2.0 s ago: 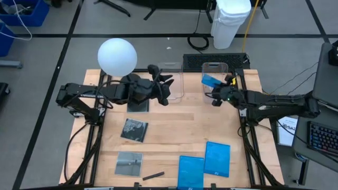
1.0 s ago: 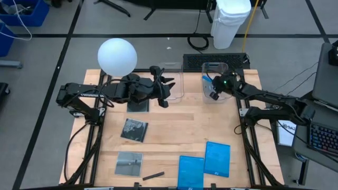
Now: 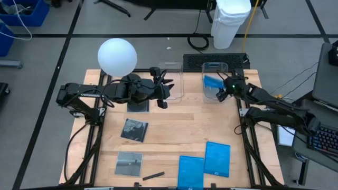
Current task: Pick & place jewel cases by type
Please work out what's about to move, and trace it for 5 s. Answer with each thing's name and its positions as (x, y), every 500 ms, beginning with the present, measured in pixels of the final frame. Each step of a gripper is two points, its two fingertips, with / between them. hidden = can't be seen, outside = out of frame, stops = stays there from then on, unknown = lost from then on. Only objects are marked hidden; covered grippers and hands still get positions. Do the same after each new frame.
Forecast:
blue plastic disc case: (214, 83) (214, 83) (214, 86) (214, 87) (216, 89) (219, 92) (221, 95) (221, 96) stops
clear plastic bin: (215, 82) (215, 82) (215, 82) (217, 83) (219, 85) (222, 87) (224, 89) (225, 90) (225, 91) stops
robot's right gripper: (219, 87)/(226, 83) (219, 88)/(225, 85) (216, 89)/(221, 85) (212, 91)/(212, 91) (209, 100)/(209, 100) (213, 95)/(213, 95) (224, 94)/(224, 94) (224, 102)/(224, 102) (222, 103)/(222, 103) (214, 100)/(214, 100) (210, 108)/(210, 108)

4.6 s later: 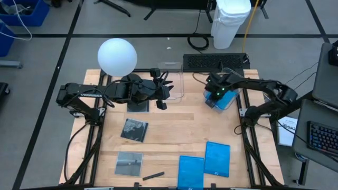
blue plastic disc case: (217, 159) (217, 159) (217, 159) (217, 159) (217, 159) (217, 159) (217, 158) (216, 154) (212, 149) (210, 147) (207, 146)
blue plastic disc case: (191, 173) (191, 173) (191, 173) (191, 173) (191, 173) (191, 173) (190, 172) (189, 166) (185, 152) (185, 145) (184, 138)
robot's left gripper: (173, 81)/(174, 85) (173, 81)/(174, 85) (173, 81)/(174, 85) (172, 88)/(173, 92) (170, 138)/(168, 141) (184, 172)/(182, 175) (190, 167)/(188, 170) (185, 151)/(184, 154) (182, 134)/(183, 137) (182, 123)/(184, 126) (186, 127)/(186, 130)
robot's right gripper: (211, 101)/(211, 101) (209, 109)/(209, 109) (211, 100)/(211, 100) (207, 120)/(207, 120) (215, 163)/(215, 163) (212, 178)/(212, 178) (216, 165)/(216, 165) (214, 158)/(214, 158) (208, 151)/(208, 151) (201, 153)/(201, 153) (211, 172)/(211, 172)

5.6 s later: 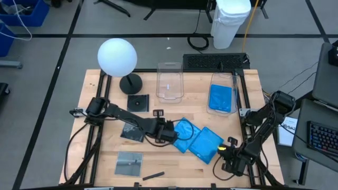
blue plastic disc case: (206, 145) (206, 145) (205, 145) (203, 145) (201, 145) (199, 149) (197, 138) (198, 139) (198, 139) (199, 138) (201, 137)
robot's left gripper: (163, 120)/(163, 123) (167, 125)/(167, 128) (171, 129)/(172, 132) (170, 127)/(171, 130) (169, 126)/(170, 128) (170, 124)/(171, 127) (172, 128)/(173, 131) stops
robot's right gripper: (222, 156)/(222, 156) (217, 152)/(217, 152) (214, 144)/(214, 144) (210, 147)/(210, 147) (208, 151)/(208, 151) (205, 156)/(205, 156) (201, 151)/(201, 151) (204, 152)/(204, 152) (201, 172)/(200, 168) (194, 161)/(192, 154) (192, 154)/(190, 149)

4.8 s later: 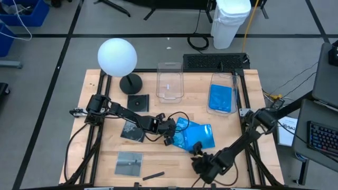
blue plastic disc case: (200, 137) (202, 136) (202, 134) (203, 132) (204, 136) (205, 138) (207, 137) (209, 136) (210, 132) (211, 124) (213, 117)
robot's left gripper: (172, 128)/(173, 130) (172, 127)/(173, 130) (172, 127)/(173, 130) (172, 127)/(173, 130) (172, 127)/(173, 130) (172, 127)/(173, 130) (173, 127)/(173, 130) (177, 129)/(178, 132) (174, 121)/(174, 125) (155, 112)/(155, 116) (144, 107)/(144, 111)
robot's right gripper: (192, 156)/(190, 150) (194, 151)/(192, 145) (197, 143)/(196, 137) (197, 141)/(197, 140) (199, 147)/(199, 146) (205, 147)/(205, 146) (209, 141)/(209, 140) (215, 141)/(215, 139) (221, 132)/(221, 131) (222, 124)/(222, 123) (224, 119)/(224, 118)

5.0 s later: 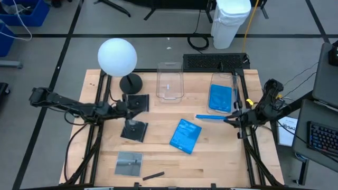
blue plastic disc case: (220, 98) (220, 98) (220, 98) (220, 98) (218, 99) (210, 105) stops
clear plastic bin: (222, 94) (222, 94) (222, 94) (222, 94) (221, 95) (212, 101) stops
blue plastic disc case: (213, 117) (212, 121) (215, 103) (223, 86) (213, 94) (205, 110) (205, 109) (207, 102) (211, 94) (209, 94) (212, 92)
robot's right gripper: (224, 119)/(224, 118) (223, 121)/(223, 120) (225, 103)/(225, 102) (228, 89)/(228, 89) (217, 97)/(218, 97) (211, 109)/(211, 108) (211, 109)/(211, 108) (214, 103)/(214, 102) (217, 97)/(218, 96) stops

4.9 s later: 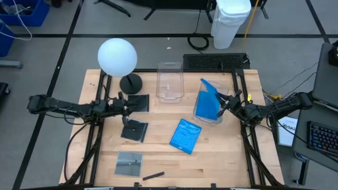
blue plastic disc case: (208, 106) (208, 106) (208, 106) (208, 106) (208, 106) (208, 106) (208, 106) (209, 101) (209, 101) (208, 102) (202, 99)
clear plastic bin: (211, 102) (211, 102) (211, 102) (211, 102) (211, 102) (211, 103) (210, 103) (211, 98) (211, 98) (210, 99) (202, 94)
blue plastic disc case: (212, 91) (211, 95) (206, 108) (208, 106) (208, 106) (207, 106) (207, 104) (208, 98) (208, 98) (206, 97) (200, 93)
robot's right gripper: (215, 95)/(216, 95) (213, 97)/(218, 93) (209, 106)/(212, 100) (210, 112)/(210, 105) (200, 110)/(200, 110) (196, 116)/(196, 116) (200, 109)/(200, 109) (198, 104)/(198, 104) (194, 104)/(194, 101) (196, 105)/(198, 96) (198, 100)/(201, 94)

